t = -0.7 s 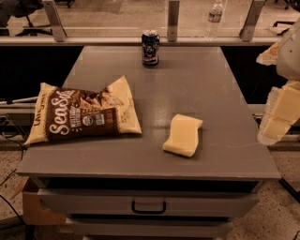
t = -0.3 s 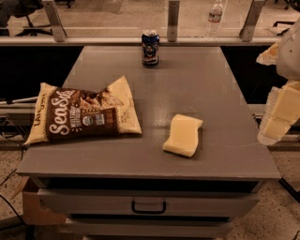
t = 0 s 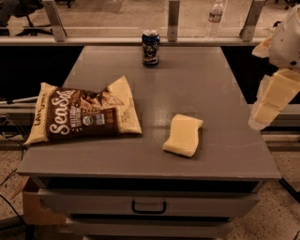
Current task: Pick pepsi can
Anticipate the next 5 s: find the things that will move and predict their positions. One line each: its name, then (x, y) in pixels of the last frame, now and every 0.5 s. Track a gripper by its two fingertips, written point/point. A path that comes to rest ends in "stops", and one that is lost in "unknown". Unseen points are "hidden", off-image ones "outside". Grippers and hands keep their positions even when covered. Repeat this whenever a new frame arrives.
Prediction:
robot gripper with yellow fingers: (255, 127)/(254, 53) (223, 99)/(234, 55) (212, 90)/(227, 56) (209, 84)/(225, 54) (203, 74)/(218, 49) (193, 61)/(207, 42) (180, 53)/(193, 38) (168, 51)/(181, 38) (157, 50)/(169, 38) (146, 52)/(156, 40) (140, 53)/(150, 41)

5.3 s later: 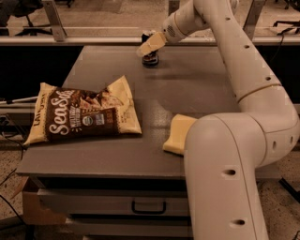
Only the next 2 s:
blue Pepsi can: (150, 49) (151, 49) (151, 48) (154, 42) (158, 33)
robot gripper with yellow fingers: (139, 53)/(149, 41) (141, 51)/(148, 42) (144, 49)/(147, 43) (147, 44)/(150, 38) (150, 36)/(153, 30)

